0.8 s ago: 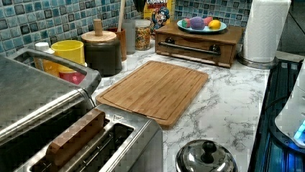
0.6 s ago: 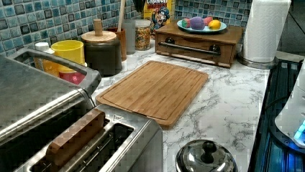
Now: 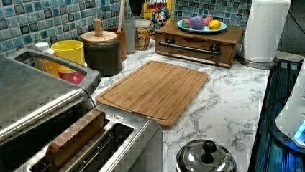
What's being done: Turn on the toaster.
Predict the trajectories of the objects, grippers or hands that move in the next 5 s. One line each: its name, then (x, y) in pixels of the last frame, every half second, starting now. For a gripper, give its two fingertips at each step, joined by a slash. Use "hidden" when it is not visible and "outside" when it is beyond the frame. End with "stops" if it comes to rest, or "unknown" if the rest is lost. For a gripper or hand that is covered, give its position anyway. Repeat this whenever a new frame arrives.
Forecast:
brown toy bread slice: (77, 143) (77, 143) (77, 143) (77, 143) (77, 143) (77, 143) (77, 143) (77, 143) (78, 147) (78, 154) (76, 156)
black robot gripper: (136, 16)/(138, 15) (135, 32)/(138, 31) (134, 40)/(136, 39) (132, 48)/(135, 46) (136, 65)/(138, 62) (143, 89)/(145, 85) (147, 106)/(149, 103) (139, 111)/(141, 107) (137, 119)/(139, 116) (136, 129)/(139, 126) (136, 133)/(138, 130)

